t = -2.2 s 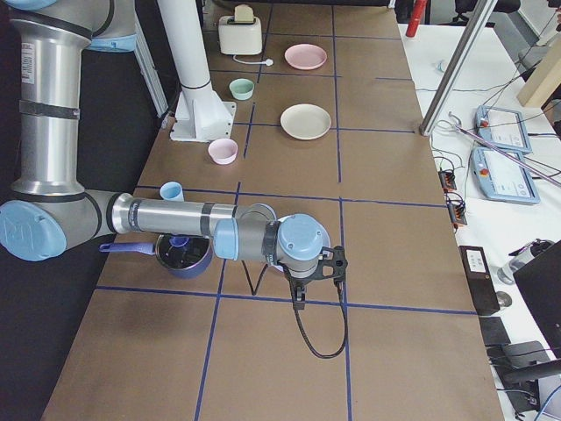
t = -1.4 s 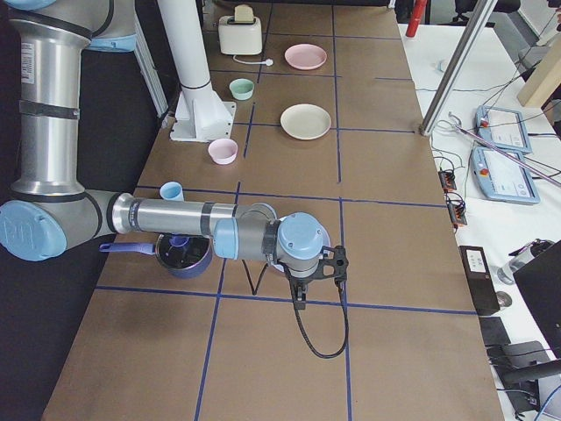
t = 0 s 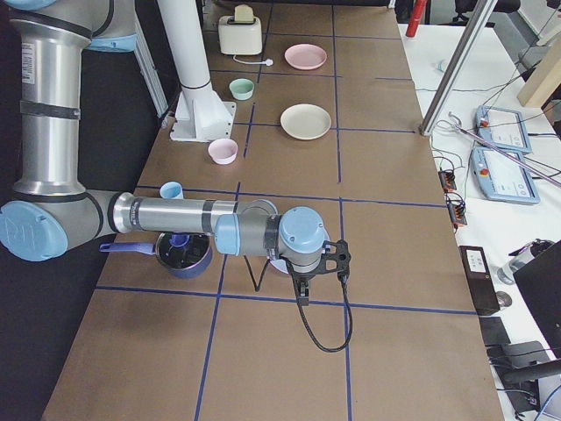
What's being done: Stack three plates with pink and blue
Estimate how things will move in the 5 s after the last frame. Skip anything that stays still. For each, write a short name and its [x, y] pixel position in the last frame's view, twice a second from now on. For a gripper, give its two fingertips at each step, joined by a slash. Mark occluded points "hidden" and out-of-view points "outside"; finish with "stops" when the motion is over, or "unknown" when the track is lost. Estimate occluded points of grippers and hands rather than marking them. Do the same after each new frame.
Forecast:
pink plate: [306, 56] [306, 56] [306, 56] [306, 56] [306, 57] [312, 57] [319, 58] [321, 65] [315, 88] [308, 109] [307, 114]
robot's left gripper: outside/[307, 1] [305, 15]/[307, 21] [302, 35]/[304, 42] [302, 45]/[304, 52] [303, 49]/[303, 51] [300, 41]/[300, 42] [310, 32]/[310, 33] [312, 55]/[312, 55] [304, 83]/[304, 83] [299, 97]/[299, 97] [297, 97]/[300, 99]

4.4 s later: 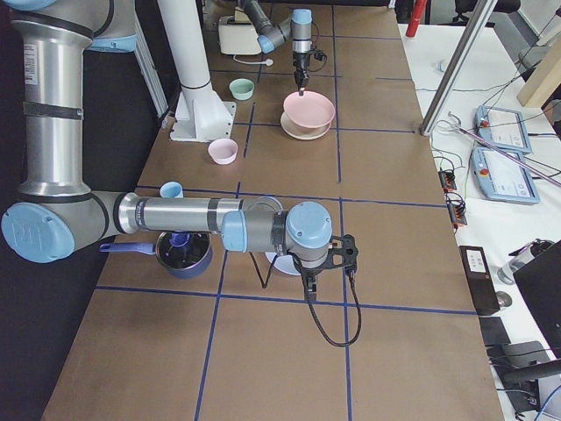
blue plate: [297, 245] [297, 245] [297, 245] [297, 245] [297, 245] [297, 245] [298, 244] [300, 242] [312, 215] [327, 179] [338, 146]
robot's left gripper: [299, 97]/[299, 97] [297, 97]/[299, 99] [296, 90]/[302, 94] [302, 68]/[308, 73] [299, 43]/[303, 50] [297, 33]/[301, 40] [299, 23]/[301, 31] [302, 13]/[304, 21] outside/[307, 10] outside/[311, 4] outside
robot's right gripper: [309, 259]/[310, 292] [310, 259]/[310, 291] [309, 259]/[310, 292] [307, 262]/[304, 292] [304, 261]/[300, 288] [297, 261]/[293, 286] [296, 265]/[293, 284] [295, 272]/[295, 274] [297, 254]/[297, 255] [313, 217]/[313, 219] [330, 174]/[330, 175]

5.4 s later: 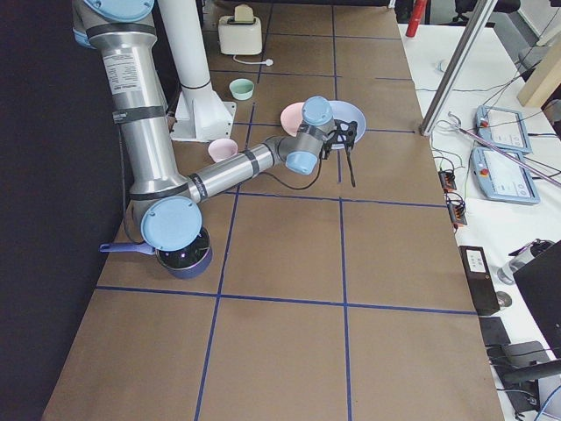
blue plate: [338, 125] [323, 106] [312, 102] [306, 108] [306, 114] [306, 118] stops
robot's right gripper: [329, 148]/[329, 149] [317, 121]/[317, 122] [302, 117]/[302, 117] [299, 122]/[299, 123] [301, 127]/[301, 127] [304, 124]/[303, 130] [316, 125]/[313, 142] [322, 147]/[324, 166] [325, 192]/[330, 214] [314, 243]/[320, 270] [295, 273]/[297, 305]

